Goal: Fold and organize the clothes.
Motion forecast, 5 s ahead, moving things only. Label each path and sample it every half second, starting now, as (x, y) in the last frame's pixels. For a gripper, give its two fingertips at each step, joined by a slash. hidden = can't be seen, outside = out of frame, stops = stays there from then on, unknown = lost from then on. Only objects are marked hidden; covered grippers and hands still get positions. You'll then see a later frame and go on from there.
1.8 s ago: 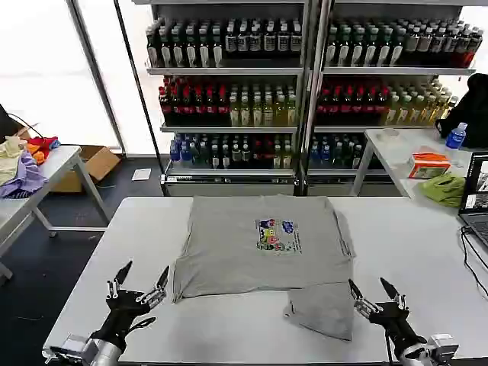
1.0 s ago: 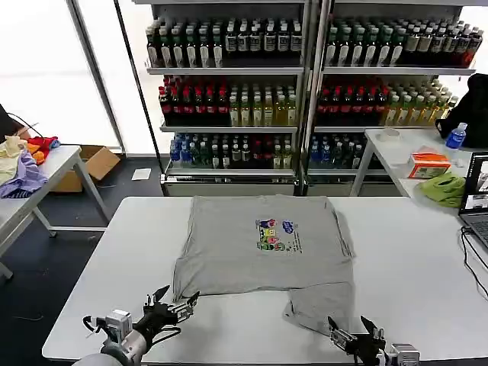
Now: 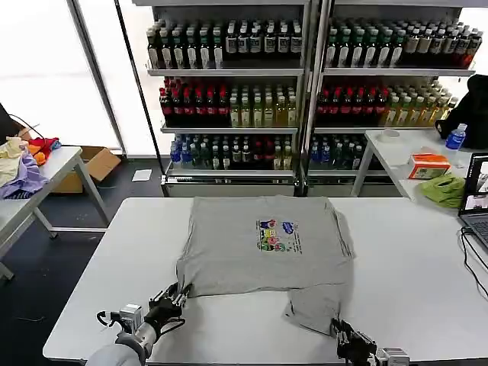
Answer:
grey printed shirt: (270, 255) (269, 255) (265, 265) (263, 265) (262, 251) (261, 239) (260, 235) stops
robot's left gripper: (186, 290)/(186, 290) (184, 290)/(184, 290) (174, 292)/(174, 292) (170, 292)/(170, 292) (175, 263)/(176, 263) (185, 241)/(185, 241) (168, 241)/(189, 241) (156, 240)/(179, 240) (162, 253)/(184, 254) (178, 262)/(179, 262) (172, 264)/(173, 264)
robot's right gripper: (337, 322)/(337, 322) (335, 314)/(335, 314) (339, 337)/(339, 337) (334, 312)/(334, 312) (334, 264)/(334, 264) (321, 237)/(321, 237) (295, 225)/(317, 226) (308, 231)/(330, 232) (327, 255)/(338, 256) (333, 262)/(333, 262) (337, 261)/(337, 261)

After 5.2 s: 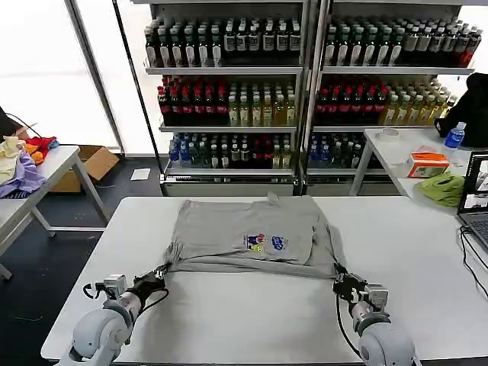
grey printed shirt: (256, 237) (257, 248) (259, 273) (257, 278) (255, 284) (254, 287) stops
robot's left gripper: (169, 264)/(170, 264) (166, 279)/(167, 279) (164, 302)/(165, 302) (139, 321)/(166, 325) (105, 304)/(134, 307) (127, 262)/(151, 266) (154, 240)/(175, 243) (174, 240)/(174, 240) (174, 244)/(174, 244) (171, 238)/(172, 239) (165, 228)/(165, 228)
robot's right gripper: (337, 264)/(337, 264) (342, 281)/(342, 281) (350, 313)/(350, 313) (339, 323)/(368, 320) (338, 279)/(364, 275) (310, 231)/(331, 227) (294, 217)/(313, 213) (294, 218)/(294, 218) (293, 219)/(293, 219) (298, 216)/(298, 216) (308, 207)/(308, 207)

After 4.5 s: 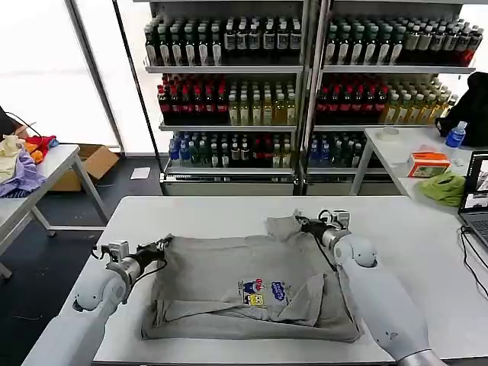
grey printed shirt: (254, 286) (253, 289) (252, 292) (253, 297) (255, 302) (256, 305) (256, 305) (256, 305) (238, 304) (183, 300) (166, 298)
robot's left gripper: (171, 238)/(172, 239) (165, 228)/(165, 228) (162, 239)/(162, 239) (154, 279)/(168, 282) (136, 298)/(163, 303) (126, 300)/(155, 300) (141, 302)/(160, 299) (161, 305)/(161, 305) (156, 295)/(156, 295) (83, 278)/(83, 278) (83, 262)/(83, 262)
robot's right gripper: (298, 216)/(298, 216) (308, 207)/(308, 207) (327, 230)/(327, 230) (324, 279)/(347, 275) (333, 278)/(358, 274) (361, 267)/(388, 263) (371, 270)/(399, 268) (375, 271)/(403, 269) (377, 267)/(405, 266) (372, 264)/(400, 262) (369, 264)/(397, 262)

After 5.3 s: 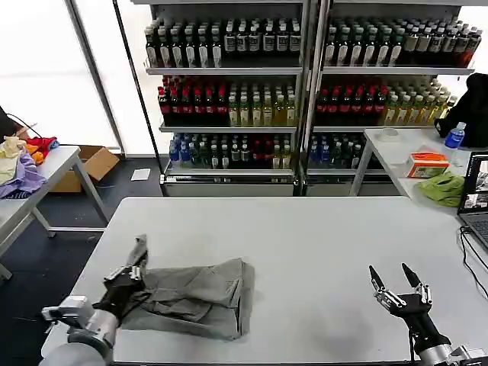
grey printed shirt: (181, 298) (191, 299) (196, 300) (198, 300) (198, 300) (198, 300) (199, 300) (192, 297) (174, 292) (105, 270) (115, 262)
robot's left gripper: (136, 251)/(136, 251) (202, 265)/(203, 265) (215, 277)/(238, 275) (197, 266)/(220, 263) (135, 271)/(160, 267) (129, 285)/(155, 282) (156, 290)/(165, 290) (166, 294)/(167, 294) (139, 277)/(140, 277) (69, 244)/(71, 244) (94, 229)/(96, 229)
robot's right gripper: (373, 265)/(401, 263) (376, 268)/(404, 267) (377, 265)/(405, 265) (369, 264)/(397, 263) (366, 264)/(393, 263) (361, 264)/(388, 263) (358, 261)/(385, 260) (362, 260)/(389, 260) (362, 256)/(389, 255) stops

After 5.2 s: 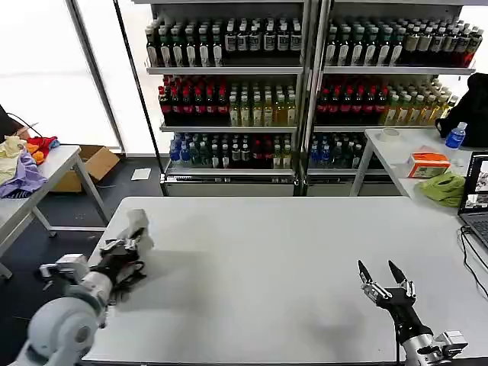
grey printed shirt: (124, 259) (195, 266) (209, 271) (209, 271) (208, 271) (245, 271) (266, 270) (271, 270) (275, 269) stops
robot's left gripper: (132, 229)/(133, 229) (213, 248)/(236, 245) (221, 231)/(245, 227) (141, 227)/(168, 224) (107, 239)/(136, 235) (97, 249)/(125, 242) (100, 253)/(127, 245) (101, 249)/(127, 240) (99, 253)/(126, 245) (99, 254)/(126, 246) (105, 255)/(132, 248)
robot's right gripper: (361, 260)/(387, 260) (349, 265)/(375, 265) (313, 262)/(337, 262) (247, 262)/(267, 262) (243, 268)/(243, 268) (273, 267)/(273, 267) (299, 262)/(321, 258) (311, 247)/(335, 242) (263, 247)/(286, 240) (259, 250)/(281, 243) (289, 230)/(315, 226)

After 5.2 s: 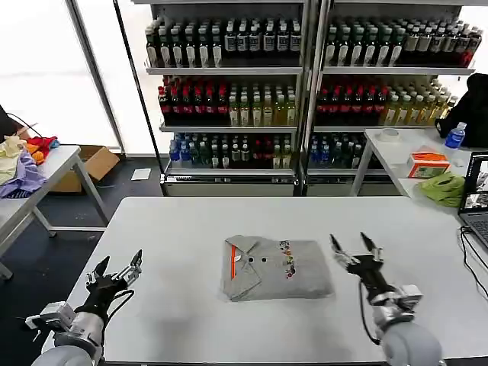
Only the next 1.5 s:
robot's right gripper: (328, 233)/(354, 231) (378, 247)/(405, 247) (393, 255)/(421, 256) (396, 255)/(425, 256)

